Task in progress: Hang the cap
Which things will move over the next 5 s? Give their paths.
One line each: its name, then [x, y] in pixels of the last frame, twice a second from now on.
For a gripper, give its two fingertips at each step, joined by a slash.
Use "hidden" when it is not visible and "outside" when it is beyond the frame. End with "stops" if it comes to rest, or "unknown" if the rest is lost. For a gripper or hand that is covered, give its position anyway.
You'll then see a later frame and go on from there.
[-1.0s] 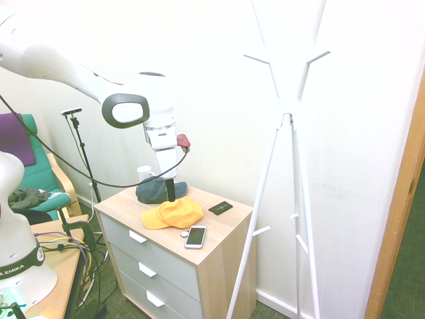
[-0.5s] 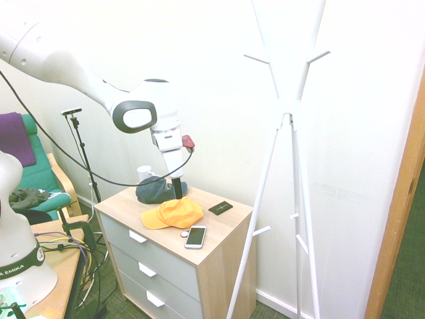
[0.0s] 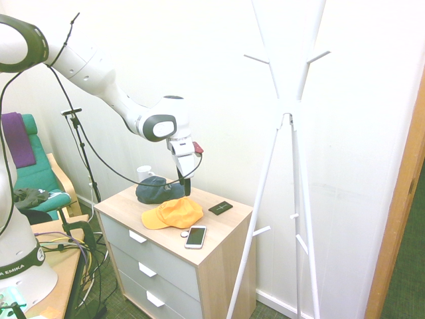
yellow baseball cap: [173, 214] [173, 214] [173, 214] [173, 214] [174, 215] [175, 215] [176, 215] [192, 197] [207, 180] [214, 164] [219, 140]
gripper: [188, 192]/[182, 182] [190, 194]/[184, 186] [194, 199]/[188, 191] [193, 201]/[187, 193] [189, 201]/[186, 197] [188, 202]/[187, 201] [191, 197]/[191, 197] [196, 175]/[195, 175] [206, 154]/[206, 154] [211, 138]/[211, 138] [216, 108]/[216, 109]

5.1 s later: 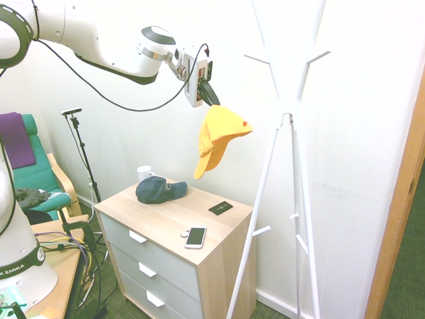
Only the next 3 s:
yellow baseball cap: [220, 136] [222, 104] [222, 73] [229, 56] [239, 66] [243, 82] [245, 95]
gripper: [217, 103]/[217, 104] [218, 69]/[217, 71] [214, 38]/[214, 40] [222, 17]/[222, 19] [235, 36]/[235, 38] [239, 57]/[239, 59] [237, 58]/[237, 60]

